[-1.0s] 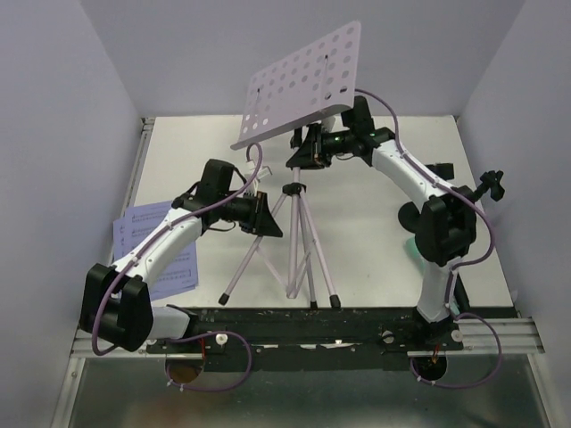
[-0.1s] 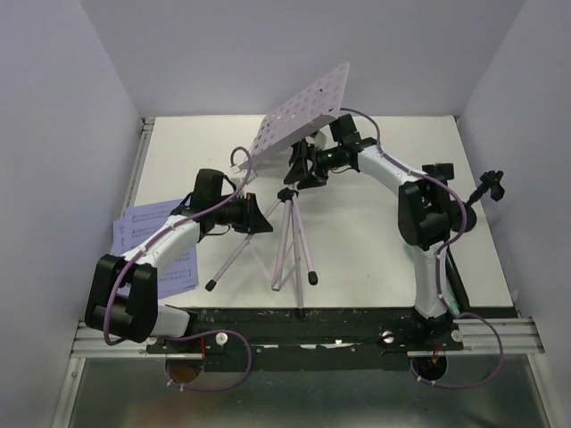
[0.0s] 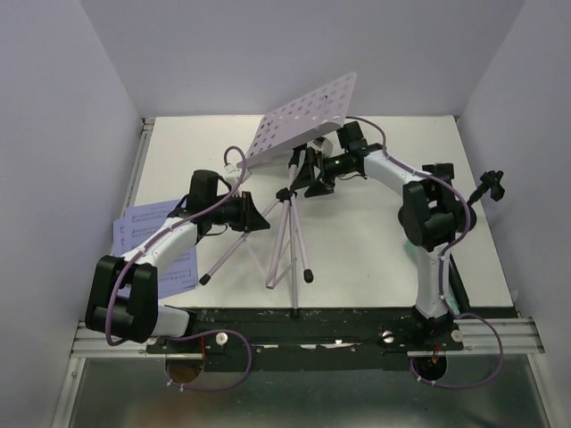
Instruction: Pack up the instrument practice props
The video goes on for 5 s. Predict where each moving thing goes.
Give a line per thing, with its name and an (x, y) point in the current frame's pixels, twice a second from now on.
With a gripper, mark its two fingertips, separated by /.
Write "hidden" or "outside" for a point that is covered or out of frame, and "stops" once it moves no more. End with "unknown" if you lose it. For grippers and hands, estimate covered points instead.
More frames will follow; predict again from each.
lilac perforated music stand with tripod legs: (287, 185) (286, 192) (287, 198) (298, 200) (299, 200) (302, 201) (306, 198) (302, 197) stops
robot's left gripper: (268, 224)/(270, 224) (263, 218)/(266, 218) (265, 221)/(268, 221) (278, 206)/(291, 213) (251, 221)/(269, 227) (258, 268)/(265, 268) (279, 284)/(279, 284) (296, 260)/(304, 269) (252, 218)/(267, 226) (248, 207)/(264, 211) (247, 208)/(264, 212)
robot's right gripper: (292, 188)/(305, 195) (319, 188)/(337, 193) (322, 201)/(339, 203) (301, 218)/(314, 221) (304, 223)/(316, 225) (308, 238)/(314, 240) (310, 247)/(310, 247) (303, 239)/(319, 238) (293, 215)/(317, 210) (290, 240)/(315, 236) (289, 237)/(304, 237)

